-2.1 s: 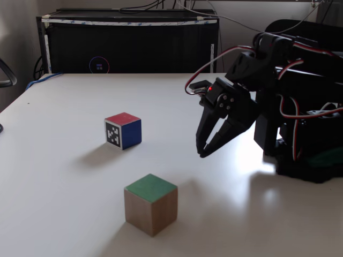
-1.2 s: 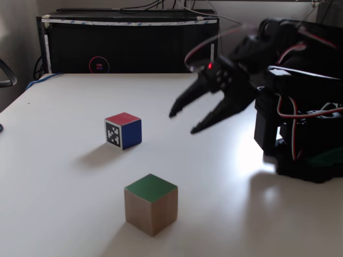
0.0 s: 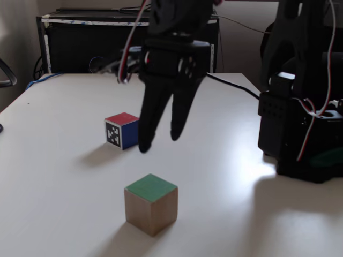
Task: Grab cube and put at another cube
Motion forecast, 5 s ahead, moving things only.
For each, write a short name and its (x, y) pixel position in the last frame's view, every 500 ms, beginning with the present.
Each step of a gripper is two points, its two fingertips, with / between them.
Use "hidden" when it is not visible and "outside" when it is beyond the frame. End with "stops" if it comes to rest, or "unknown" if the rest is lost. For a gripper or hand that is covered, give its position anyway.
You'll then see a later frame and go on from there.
wooden cube with green top: (151, 204) (151, 204) (151, 204) (151, 204) (152, 203) (150, 198) (137, 168) (118, 109) (132, 79) (136, 71) (130, 81)
gripper: (172, 141)/(143, 157) (172, 169)/(145, 196) (165, 178)/(134, 207) (168, 191)/(135, 222) (167, 197)/(140, 221) (166, 197)/(143, 218) (152, 167)/(123, 179) (128, 111)/(97, 111) (147, 83)/(119, 79) (150, 76)/(125, 72) (139, 83)/(116, 78)

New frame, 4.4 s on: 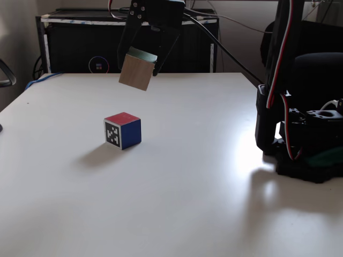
wooden cube with green top: (138, 69) (131, 79) (125, 90) (123, 101) (124, 105) stops
gripper: (151, 77)/(125, 72) (141, 82)/(118, 78) (137, 93)/(113, 89) (135, 105)/(112, 103) (136, 109)/(113, 108) (136, 110)/(113, 109) (136, 113)/(110, 112) (132, 105)/(100, 102) (156, 62)/(118, 49) (183, 28)/outside (174, 81)/(154, 57)

